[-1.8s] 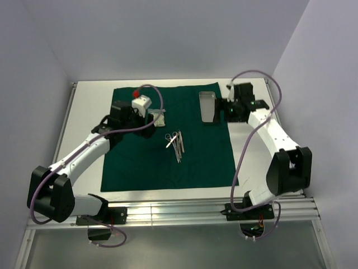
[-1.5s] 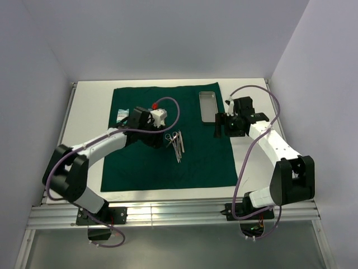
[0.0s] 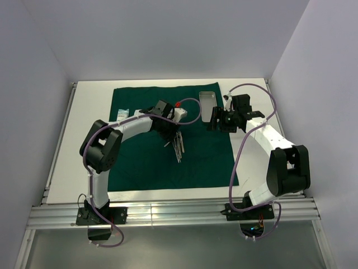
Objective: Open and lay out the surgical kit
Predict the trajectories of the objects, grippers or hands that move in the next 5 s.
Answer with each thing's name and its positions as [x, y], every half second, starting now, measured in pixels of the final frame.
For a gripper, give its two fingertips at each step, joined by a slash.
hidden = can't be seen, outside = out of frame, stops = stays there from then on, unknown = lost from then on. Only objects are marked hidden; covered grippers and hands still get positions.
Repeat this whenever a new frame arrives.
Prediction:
short steel tweezers: [171, 141] [169, 137] [166, 134] [169, 133] [175, 135] [174, 134] [172, 133] [168, 134] [161, 137] stops
left gripper: [169, 140]/[173, 141] [168, 137]/[170, 138] [165, 135]/[167, 135] [168, 134]/[169, 134] [174, 136]/[175, 134] [174, 134]/[174, 133] [167, 135]/[169, 132] [149, 139]/[157, 133] [149, 147]/[157, 144] [150, 150]/[158, 147] [149, 150]/[158, 147]
right gripper: [208, 130]/[218, 131] [208, 130]/[218, 131] [205, 125]/[214, 127] [190, 119]/[198, 123] [175, 122]/[181, 124] [175, 122]/[178, 124] [173, 123]/[175, 124] [169, 124]/[170, 125] [162, 128]/[163, 129] stops

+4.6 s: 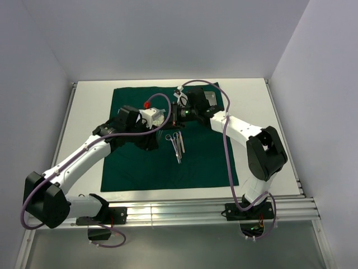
short steel tweezers: [160, 136] [160, 136] [160, 136] [139, 134] [124, 137] [120, 146] [119, 148] [118, 149] stops
left gripper: [150, 151]/[158, 147] [149, 150]/[158, 147] [152, 148]/[156, 147] [135, 147]/[138, 146] [121, 149]/[124, 148] [118, 152]/[121, 151] [117, 153]/[119, 152] [116, 154]/[119, 153] [115, 154]/[120, 153] [112, 143]/[118, 142] [107, 125]/[112, 122]
right gripper: [161, 128]/[163, 129] [161, 128]/[163, 129] [161, 128]/[163, 129] [160, 123]/[170, 127] [160, 122]/[174, 126] [160, 123]/[174, 127] [161, 123]/[175, 127] [161, 123]/[175, 127] [162, 123]/[176, 126] [179, 122]/[191, 125] [218, 119]/[225, 122]

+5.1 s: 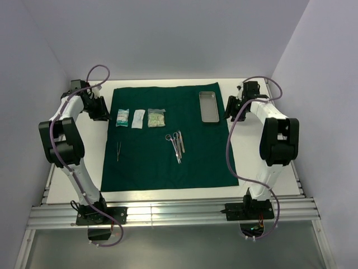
short steel tweezers: [119, 151] [119, 151] [119, 151] [119, 151] [119, 151] [119, 151] [118, 147] [119, 145] stops
long steel tweezers: [179, 146] [179, 146] [179, 146] [179, 146] [179, 146] [179, 146] [178, 142] [179, 140] stops
steel ring-handled scissors: [175, 146] [175, 146] [175, 146] [175, 146] [175, 146] [175, 146] [174, 142] [174, 140] stops
left gripper: [106, 121]/[111, 118] [106, 122]/[111, 119] [108, 124]/[112, 120] [108, 122]/[115, 119] [106, 121]/[111, 118] [109, 121]/[111, 119] [110, 118]/[111, 117] [107, 111]/[108, 108] [103, 103]/[104, 98] [100, 96]/[100, 87] [112, 114]/[113, 106]
right gripper: [225, 118]/[232, 121] [225, 119]/[230, 122] [225, 118]/[229, 120] [226, 118]/[228, 119] [226, 118]/[228, 119] [226, 118]/[228, 119] [225, 115]/[227, 116] [221, 109]/[224, 111] [215, 104]/[221, 106] [209, 99]/[217, 101] [187, 117]/[194, 117]

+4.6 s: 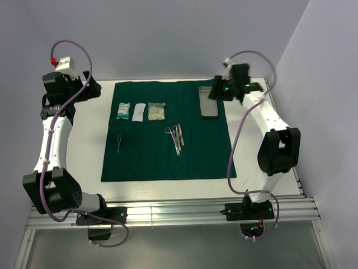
long steel tweezers: [178, 139] [178, 139] [178, 139] [178, 139] [178, 138] [178, 138] [178, 138] [176, 129] [173, 119] [165, 113] [163, 112]
left gripper: [100, 95]/[100, 86] [114, 116]/[115, 109] [118, 122]/[120, 115] [119, 122]/[121, 115] [119, 122]/[121, 116] [119, 122]/[122, 117] [119, 122]/[122, 117] [131, 124]/[135, 119] [144, 127]/[149, 122] [159, 120]/[162, 117] [162, 120]/[165, 118]
right gripper: [209, 98]/[217, 100] [184, 120]/[191, 120] [177, 126]/[183, 125] [174, 128]/[180, 128] [174, 129]/[180, 129] [175, 130]/[179, 130] [176, 131]/[178, 131] [173, 121]/[175, 121] [171, 110]/[173, 111] [163, 103]/[164, 104] [162, 101]/[163, 102]

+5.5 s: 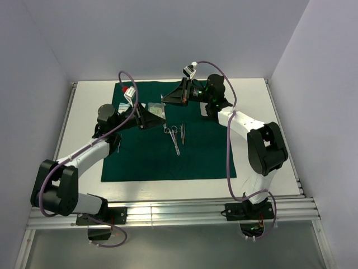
long steel tweezers: [163, 112] [160, 115] [143, 125] [131, 136] [126, 141] stops
left gripper: [164, 123]/[166, 120] [161, 125]/[162, 124] [143, 135]/[145, 134] [129, 144]/[131, 143] [124, 147]/[126, 147] [124, 146]/[127, 146] [125, 132]/[131, 131] [128, 124]/[134, 122] stops
right gripper: [161, 100]/[163, 101] [162, 102]/[165, 104] [168, 104]/[177, 110] [172, 105]/[182, 111] [174, 106]/[184, 111] [175, 107]/[185, 112] [183, 111]/[193, 115] [190, 120]/[198, 122] [186, 125]/[193, 126] [184, 124]/[190, 125] [184, 124]/[188, 125]

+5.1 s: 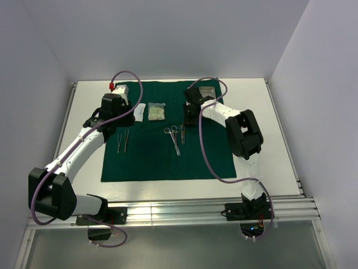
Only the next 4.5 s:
slim steel tweezers: [183, 134] [184, 134] [184, 133] [190, 116] [184, 116] [181, 120] [182, 122] [182, 122] hidden hidden
left gripper: [128, 126]/[134, 124] [128, 126]/[134, 124] [128, 127]/[135, 124] [149, 122]/[154, 118] [163, 120]/[169, 116] [168, 126]/[174, 124] [172, 130]/[178, 130] [175, 129]/[181, 131] [178, 128]/[181, 129] [178, 128]/[180, 129]
right gripper: [184, 124]/[188, 125] [183, 124]/[186, 125] [182, 124]/[185, 124] [191, 106]/[193, 107] [185, 105]/[188, 106] [182, 109]/[184, 111] [183, 111]/[185, 112] [183, 111]/[185, 112] [183, 111]/[185, 112] [181, 110]/[187, 114]

